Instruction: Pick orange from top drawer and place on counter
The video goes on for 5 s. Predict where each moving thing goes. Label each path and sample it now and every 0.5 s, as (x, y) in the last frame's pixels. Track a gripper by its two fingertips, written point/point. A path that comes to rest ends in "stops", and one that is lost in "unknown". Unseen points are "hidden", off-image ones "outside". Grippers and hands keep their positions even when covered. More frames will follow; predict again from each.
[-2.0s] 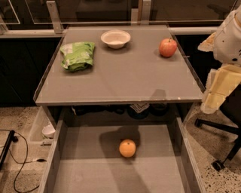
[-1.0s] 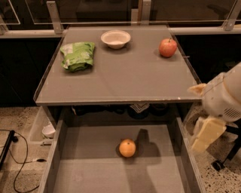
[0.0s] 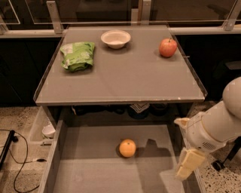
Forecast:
orange: (128, 148) (128, 148) (128, 148) (128, 148) (128, 148) (128, 148) (128, 148) (128, 148) (127, 149) (130, 143) (138, 128)
robot gripper: (174, 121)/(179, 178) (166, 123)/(167, 176) (158, 125)/(154, 174) (153, 126)/(147, 173) (145, 125)/(139, 172) (135, 126)/(129, 172) (131, 127)/(126, 173) (126, 135)/(123, 163) (124, 138)/(122, 159) (127, 132)/(124, 153) (135, 117)/(132, 139)

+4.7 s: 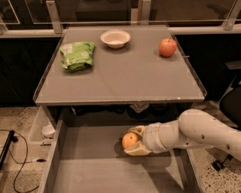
orange: (131, 141) (141, 122) (146, 108) (148, 96) (150, 85) (146, 65) (140, 55) (134, 60) (133, 63) stops
robot gripper: (128, 130)/(125, 151) (138, 111)/(135, 133) (143, 97)/(140, 119) (145, 85)/(142, 107) (148, 73)/(143, 95) (143, 56)/(139, 75) (138, 46)/(134, 63) (132, 51)/(128, 68) (131, 54)/(127, 71) stops

